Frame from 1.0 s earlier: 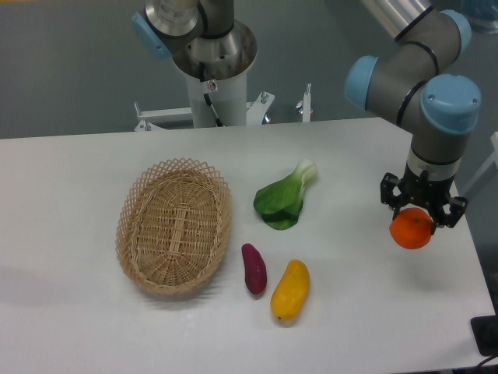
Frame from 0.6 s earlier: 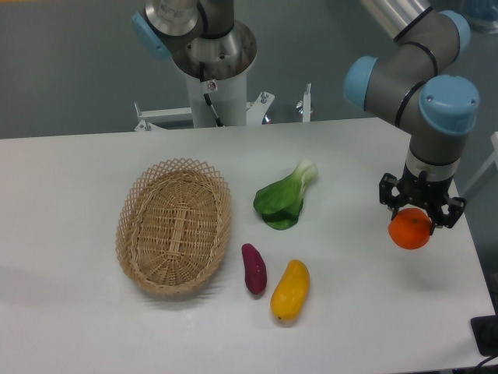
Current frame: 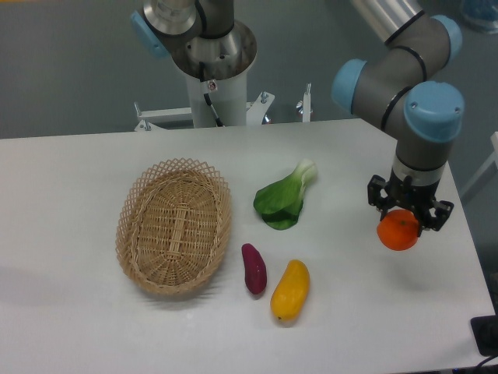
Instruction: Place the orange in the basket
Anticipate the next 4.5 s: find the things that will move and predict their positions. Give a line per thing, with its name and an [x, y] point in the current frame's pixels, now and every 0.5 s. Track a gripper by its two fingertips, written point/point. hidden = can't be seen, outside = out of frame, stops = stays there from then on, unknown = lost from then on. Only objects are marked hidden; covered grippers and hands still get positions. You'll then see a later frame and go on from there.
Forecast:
orange: [398, 230] [354, 235] [293, 239] [232, 248] [197, 252] [181, 254] stops
gripper: [415, 231]/[390, 221] [370, 237]/[346, 226] [309, 240]/[287, 228] [246, 251]/[224, 240] [199, 253]/[179, 238] [198, 258]/[167, 233] [228, 267]/[193, 244] [331, 256]/[288, 239] [390, 237]/[346, 220] [421, 230]/[377, 210]

